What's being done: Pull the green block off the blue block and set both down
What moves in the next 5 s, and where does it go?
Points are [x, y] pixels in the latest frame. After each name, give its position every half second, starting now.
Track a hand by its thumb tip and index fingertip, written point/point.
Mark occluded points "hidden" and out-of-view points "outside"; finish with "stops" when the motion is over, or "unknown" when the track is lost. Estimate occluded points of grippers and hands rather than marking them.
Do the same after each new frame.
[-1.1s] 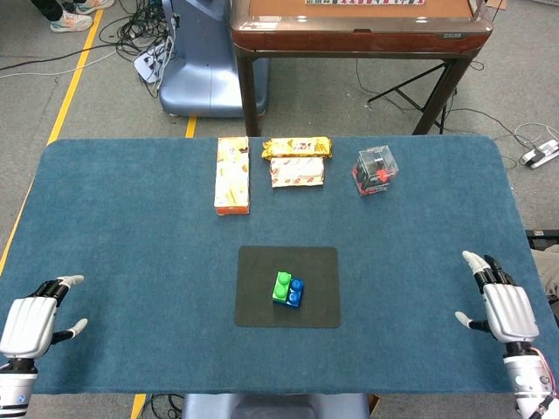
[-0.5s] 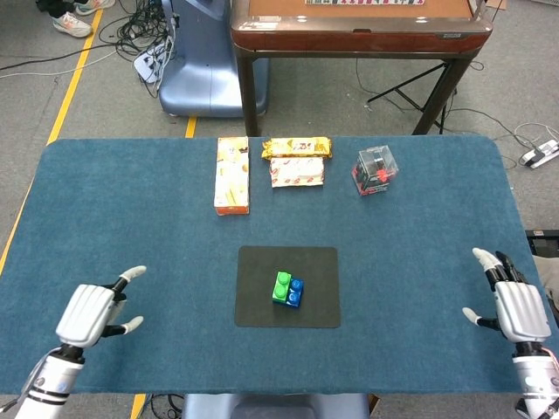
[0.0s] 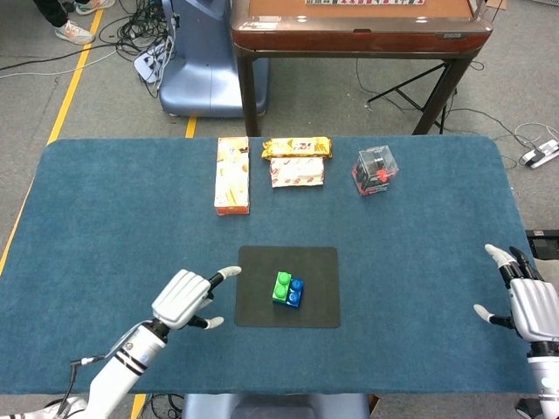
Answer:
green block: [282, 286] [282, 286] [282, 286] [282, 286] [282, 286] [282, 286] [282, 288] [282, 290] [278, 287] [263, 263] [253, 242]
blue block: [289, 292] [289, 292] [289, 292] [289, 292] [289, 292] [289, 292] [289, 293] [290, 295] [287, 292] [278, 264] [272, 241]
left robot hand: [223, 319]/[240, 270] [266, 318]/[290, 267] [282, 313]/[305, 268] [283, 309]/[304, 268] [280, 305]/[297, 265] [279, 304]/[292, 269] [279, 305]/[290, 273] [279, 307]/[289, 275] [277, 306]/[285, 272] [268, 280]/[266, 246] [263, 258]/[254, 225]
right robot hand: [475, 306]/[486, 246] [477, 310]/[488, 250] [479, 311]/[489, 252] [476, 313]/[486, 255] [474, 316]/[483, 259] [471, 317]/[480, 261] [468, 317]/[476, 261] [465, 316]/[473, 260] [446, 299]/[452, 248] [394, 274]/[391, 225] [339, 258]/[329, 204]

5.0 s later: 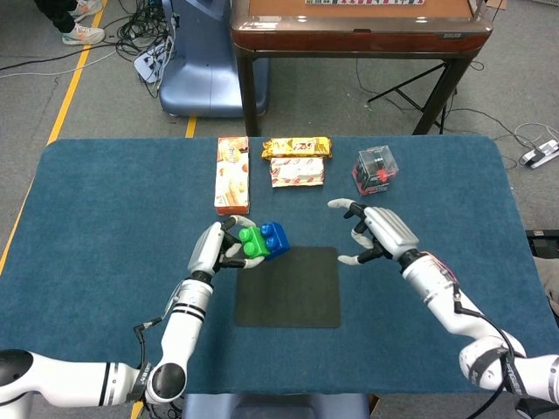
green block: [253, 242] [250, 242] [247, 238] [248, 240] [249, 242] [245, 242] [243, 255] [254, 276] [267, 277] stops
blue block: [272, 241] [268, 240] [266, 237] [267, 238] [270, 241] [275, 240] [289, 254] [301, 296] [305, 330] [309, 336] [309, 336]
left robot hand: [263, 258]/[254, 225] [259, 258]/[250, 224] [258, 254]/[247, 222] [258, 256]/[248, 223] [258, 258]/[249, 225] [253, 257]/[245, 226] [250, 270]/[244, 240] [251, 294]/[248, 251] [234, 284]/[228, 228] [186, 273]/[180, 218] [119, 291]/[112, 236]
right robot hand: [339, 258]/[329, 204] [310, 248]/[300, 182] [295, 254]/[285, 194] [283, 251]/[276, 192] [279, 254]/[273, 221] [284, 252]/[277, 220] [300, 266]/[292, 235] [318, 278]/[307, 235] [348, 268]/[336, 208] [391, 273]/[384, 210] [433, 291]/[434, 227]

